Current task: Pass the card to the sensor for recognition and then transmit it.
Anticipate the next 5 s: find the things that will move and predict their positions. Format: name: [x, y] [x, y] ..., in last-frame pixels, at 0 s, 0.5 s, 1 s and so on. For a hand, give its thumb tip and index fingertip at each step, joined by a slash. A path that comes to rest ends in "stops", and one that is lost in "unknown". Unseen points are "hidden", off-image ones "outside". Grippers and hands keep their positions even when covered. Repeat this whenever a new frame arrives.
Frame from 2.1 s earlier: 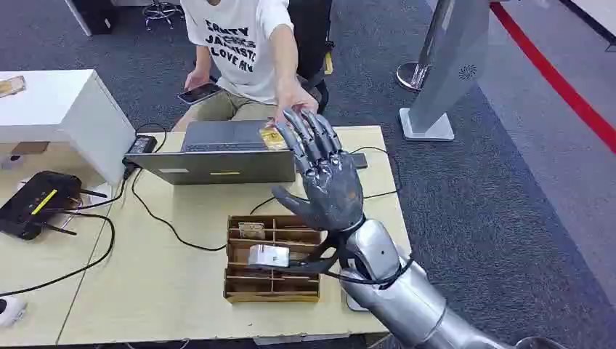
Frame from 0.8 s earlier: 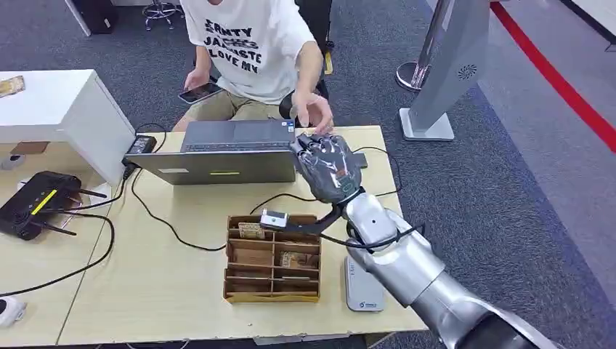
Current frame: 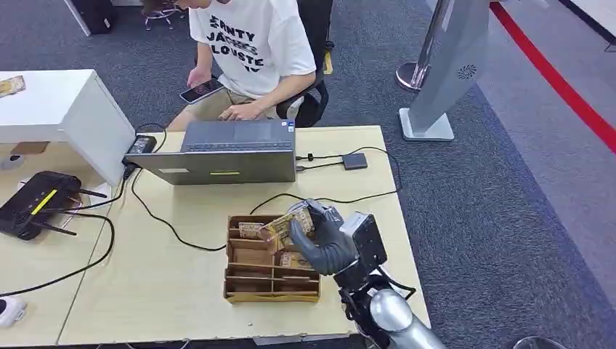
yellow card: [286, 228] [318, 246] [354, 268] [363, 275] [358, 283] [360, 279] [367, 277] [375, 277] [383, 277] stops
black smartphone: [201, 91] [195, 79] [194, 74] [200, 78] [211, 88] [223, 92] [220, 90] [210, 82] [199, 74] [200, 74] [207, 83]
robot hand: [295, 223]/[308, 203] [325, 240]/[331, 227] [361, 263]/[369, 251] [368, 271]/[376, 259] [363, 278]/[371, 267] [364, 274]/[373, 263] [372, 272]/[382, 260] [379, 273]/[389, 261] [386, 275]/[396, 261] stops
human hand on the left: [191, 81]/[192, 91] [182, 69]/[188, 76] [181, 65]/[187, 73] [188, 72]/[192, 79] [202, 83]/[201, 91] [215, 87]/[210, 93] [212, 84]/[208, 91] [203, 75]/[200, 83] [193, 67]/[191, 75] [194, 68]/[192, 75] [198, 76]/[197, 83]
human hand on the right: [229, 113]/[220, 118] [209, 109]/[203, 116] [205, 110]/[199, 118] [213, 112]/[206, 119] [233, 114]/[225, 120] [252, 115]/[245, 121] [245, 114]/[238, 120] [226, 112]/[221, 120] [207, 110]/[204, 119] [207, 111]/[204, 120] [222, 114]/[214, 121]

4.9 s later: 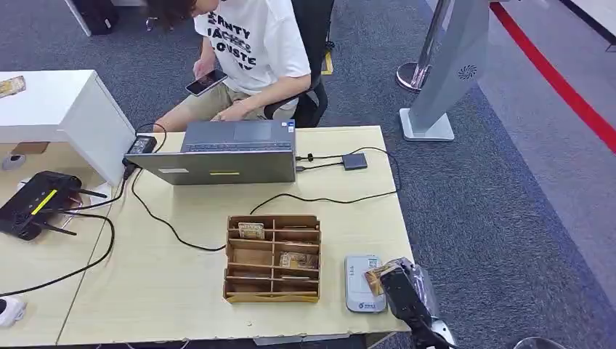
yellow card: [384, 279] [367, 281] [359, 279] [356, 278] [359, 275] [363, 269] [366, 263] [371, 250] [376, 236] [381, 222] [405, 226]
white card reader: [365, 283] [361, 288] [355, 289] stops
black smartphone: [206, 82] [214, 88] [209, 87] [203, 81] [201, 78] [207, 83] [215, 89] stops
robot hand: [387, 276]/[396, 262] [371, 276]/[378, 262] [363, 274]/[369, 261] [360, 274]/[367, 260] [363, 273]/[366, 259] [365, 270]/[366, 255] [366, 267]/[367, 251] [369, 254]/[371, 240] [373, 238]/[376, 226] [376, 223]/[381, 212] [401, 227]/[406, 218]
human hand on the left: [197, 75]/[196, 82] [204, 84]/[203, 91] [201, 82]/[199, 89] [196, 75]/[194, 83] [194, 71]/[193, 79] [199, 76]/[198, 84] [206, 83]/[204, 91] stops
human hand on the right: [220, 114]/[213, 121] [234, 115]/[225, 121] [227, 115]/[218, 121] [216, 113]/[210, 121] [212, 112]/[208, 120] [223, 114]/[217, 121] [237, 116]/[229, 122] stops

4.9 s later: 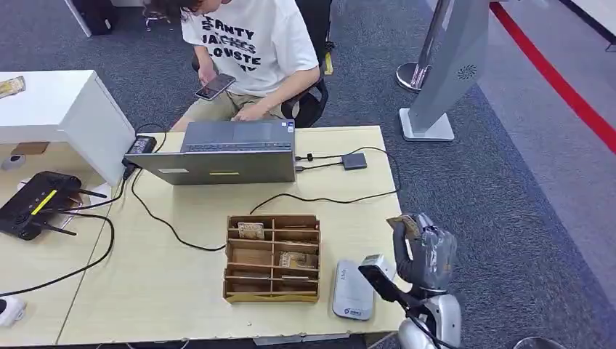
yellow card: [403, 226] [410, 229] [391, 211] hidden hidden [319, 138] [272, 92] [245, 93] hidden hidden hidden
black smartphone: [216, 87] [213, 87] [212, 89] [208, 89] [205, 90] [205, 89] [209, 84] [215, 78] [233, 74] [244, 72] [243, 72]
robot hand: [399, 226]/[405, 217] [407, 230]/[409, 221] [387, 213]/[386, 203] [356, 168]/[355, 158] [333, 144]/[332, 134] [317, 165]/[311, 129] [299, 198]/[300, 152] [303, 218]/[330, 169] [312, 234]/[325, 209] [307, 250]/[307, 243] [289, 262]/[291, 253]
human hand on the left: [205, 82]/[204, 90] [202, 82]/[201, 90] [201, 83]/[200, 91] [197, 84]/[197, 92] [194, 84]/[194, 94] [194, 83]/[194, 93] [201, 79]/[198, 86] [210, 70]/[205, 76] [227, 67]/[223, 74] [237, 66]/[234, 73] [238, 65]/[234, 73]
human hand on the right: [242, 115]/[233, 121] [240, 114]/[232, 121] [248, 69]/[242, 76] [298, 78]/[301, 109] [331, 85]/[336, 131] [322, 94]/[332, 127] [279, 74]/[279, 88] [249, 82]/[247, 91] [235, 87]/[229, 96] [226, 88]/[218, 96] [225, 87]/[218, 95]

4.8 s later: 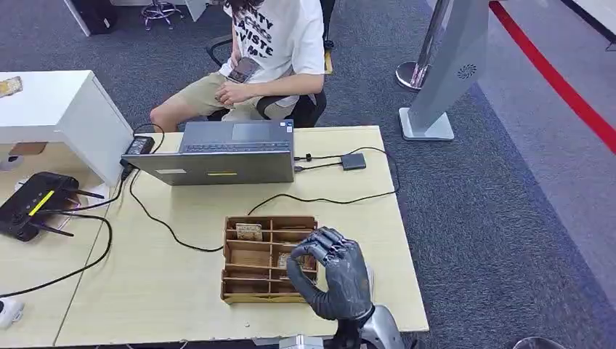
robot hand: [291, 260]/[294, 254] [286, 265]/[287, 252] [281, 270]/[280, 251] [279, 272]/[276, 250] [282, 270]/[277, 249] [283, 264]/[279, 242] [284, 256]/[280, 233] [285, 253]/[280, 231] [284, 253]/[279, 232] [285, 251]/[281, 234] [287, 253]/[283, 236]
human hand on the left: [237, 65]/[234, 72] [239, 66]/[235, 74] [240, 68]/[236, 75] [241, 70]/[237, 76] [242, 70]/[237, 77] [244, 71]/[237, 77] [241, 72]/[237, 78] [243, 73]/[237, 78] [248, 73]/[237, 78] [242, 73]/[236, 78] [240, 75]/[236, 80]
human hand on the right: [223, 87]/[216, 95] [227, 87]/[220, 95] [231, 88]/[225, 95] [234, 87]/[227, 95] [233, 87]/[227, 95] [232, 87]/[226, 95] [231, 89]/[225, 97] [234, 91]/[229, 100] [237, 94]/[232, 105] [230, 88]/[224, 94] [230, 93]/[223, 100]

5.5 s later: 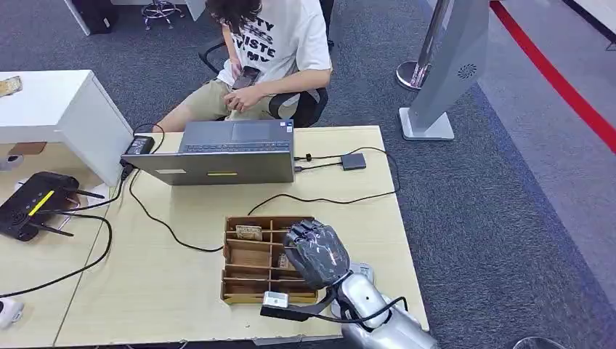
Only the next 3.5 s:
yellow card: hidden hidden hidden [279, 229] [308, 212] [318, 203] [319, 176] [316, 140]
black smartphone: [245, 79] [245, 79] [245, 78] [244, 79] [216, 72] [212, 74] [214, 79] [205, 84]
robot hand: [288, 251]/[286, 240] [285, 249]/[284, 240] [282, 248]/[282, 239] [287, 246]/[287, 238] [316, 236]/[317, 228] [326, 227]/[328, 219] [326, 199]/[327, 191] [321, 161]/[322, 152]
human hand on the left: [242, 75]/[236, 80] [242, 76]/[236, 80] [243, 76]/[236, 80] [239, 76]/[234, 81] [205, 65]/[210, 72] [199, 66]/[205, 72] [200, 72]/[205, 79] [192, 76]/[197, 83]
human hand on the right: [231, 94]/[225, 101] [231, 92]/[225, 101] [230, 91]/[225, 100] [231, 91]/[226, 99] [240, 88]/[239, 98] [244, 87]/[243, 97] [259, 83]/[253, 95] [282, 94]/[288, 111]

